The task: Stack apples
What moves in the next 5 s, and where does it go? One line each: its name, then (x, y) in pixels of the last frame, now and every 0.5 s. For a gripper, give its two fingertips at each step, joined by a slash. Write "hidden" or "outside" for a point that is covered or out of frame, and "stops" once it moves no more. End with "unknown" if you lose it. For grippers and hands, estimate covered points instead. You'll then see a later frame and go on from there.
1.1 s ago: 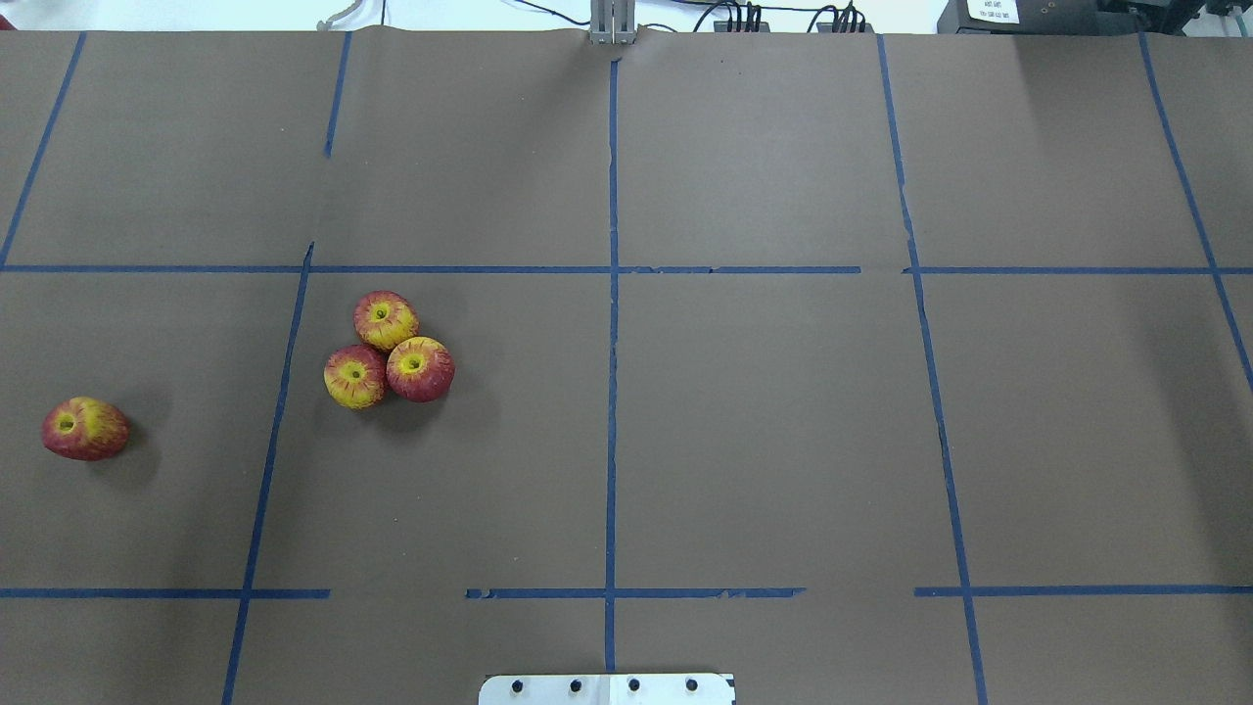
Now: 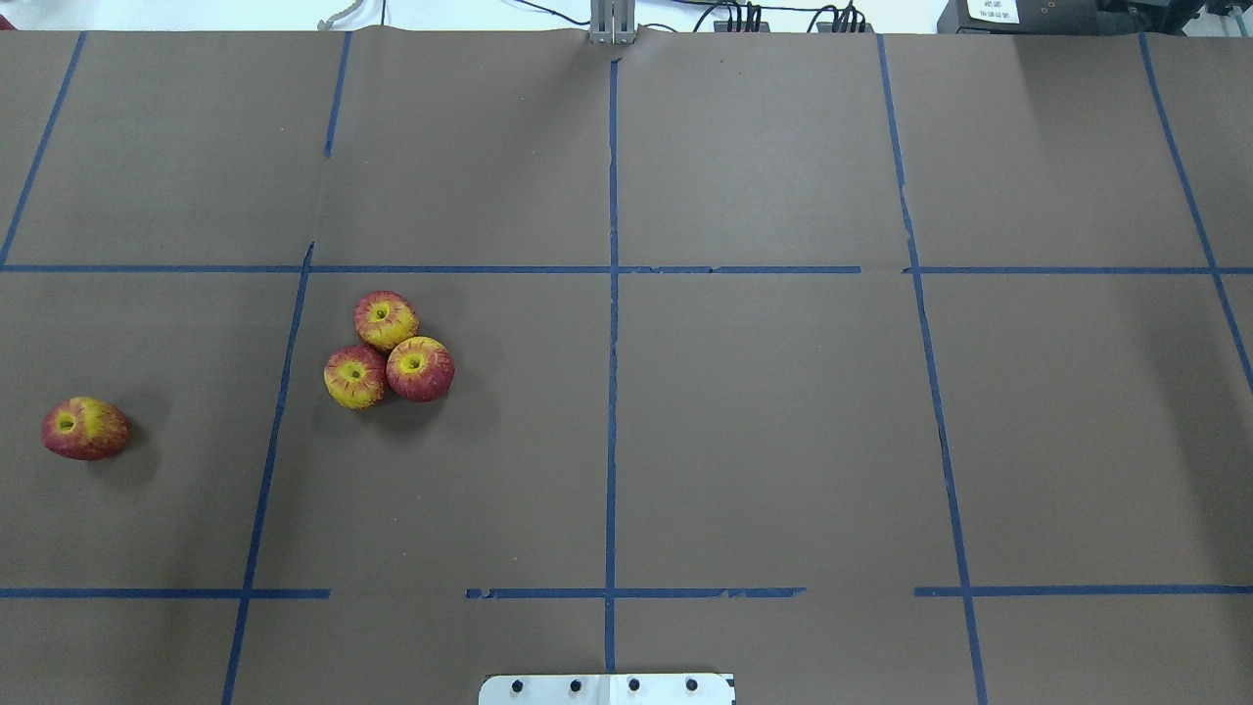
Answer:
red-yellow apple: (86, 429) (86, 429) (86, 429) (86, 429) (86, 429) (86, 429) (92, 425) (149, 387) (243, 319) (342, 314) (356, 332)
robot's left gripper: outside outside outside/(24, 368) (7, 398)/(81, 396) (31, 416)/(105, 415) (43, 436)/(116, 437) (59, 444)/(114, 445) (138, 389)/(193, 388) (271, 318)/(330, 309) (317, 330)/(376, 323) (328, 351)/(386, 345)

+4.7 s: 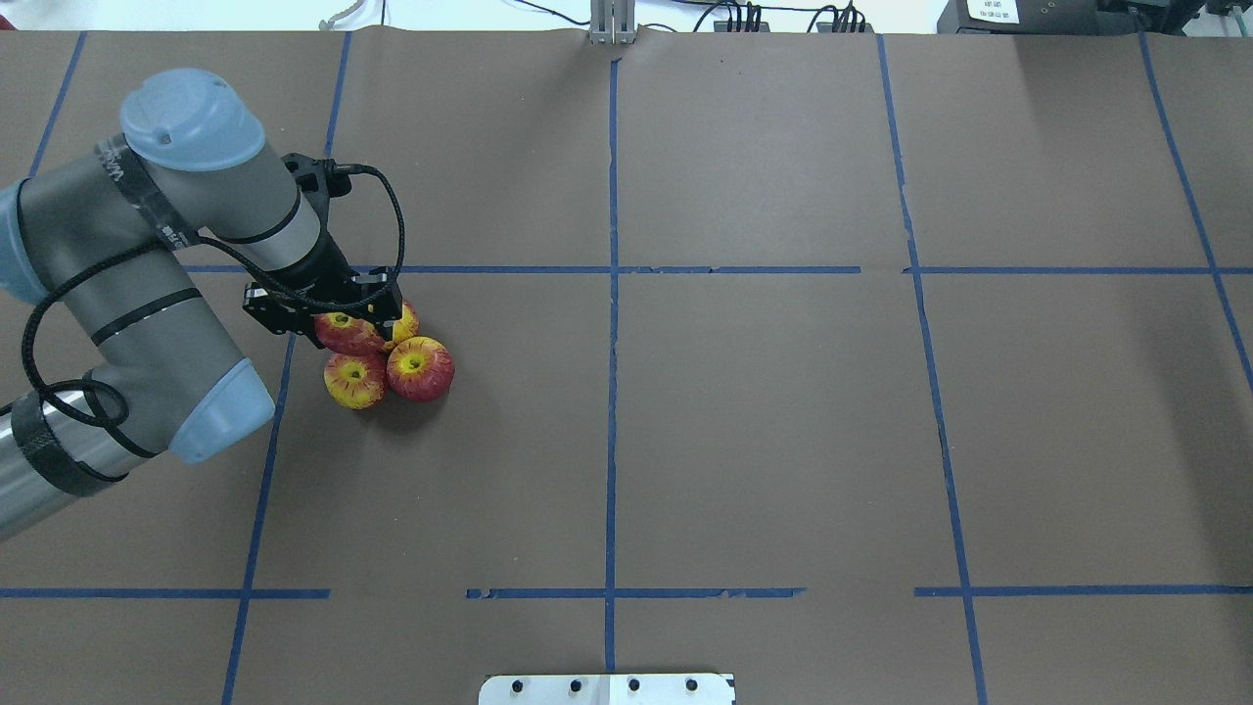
robot's left gripper: (323, 341)/(382, 334) (333, 357)/(390, 351) (340, 358)/(397, 353) (340, 358)/(397, 353) (329, 356)/(403, 349) (251, 277)/(335, 271) (49, 200)/(139, 205) outside outside outside outside

